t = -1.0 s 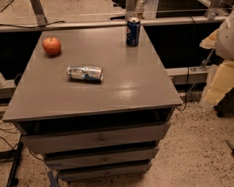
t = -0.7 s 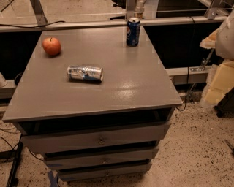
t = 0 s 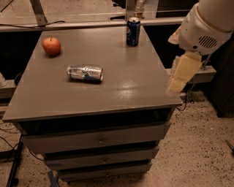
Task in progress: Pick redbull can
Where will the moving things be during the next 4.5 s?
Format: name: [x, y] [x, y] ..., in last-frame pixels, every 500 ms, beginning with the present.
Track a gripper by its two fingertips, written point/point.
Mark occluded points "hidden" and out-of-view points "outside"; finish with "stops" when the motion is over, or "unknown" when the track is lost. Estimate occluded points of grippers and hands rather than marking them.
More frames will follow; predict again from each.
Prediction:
silver and blue Red Bull can: [85, 73] [85, 73] [85, 73] [85, 73] [85, 73] [85, 73] [85, 73] [86, 73] [87, 72] [83, 65]
robot gripper: [172, 93]/[169, 41] [138, 89]/[139, 39] [122, 88]/[127, 39] [111, 89]/[118, 41] [89, 90]/[97, 45] [78, 88]/[86, 47] [74, 85]/[83, 49] [78, 84]/[86, 57] [81, 80]/[86, 66] [78, 73]/[82, 59]

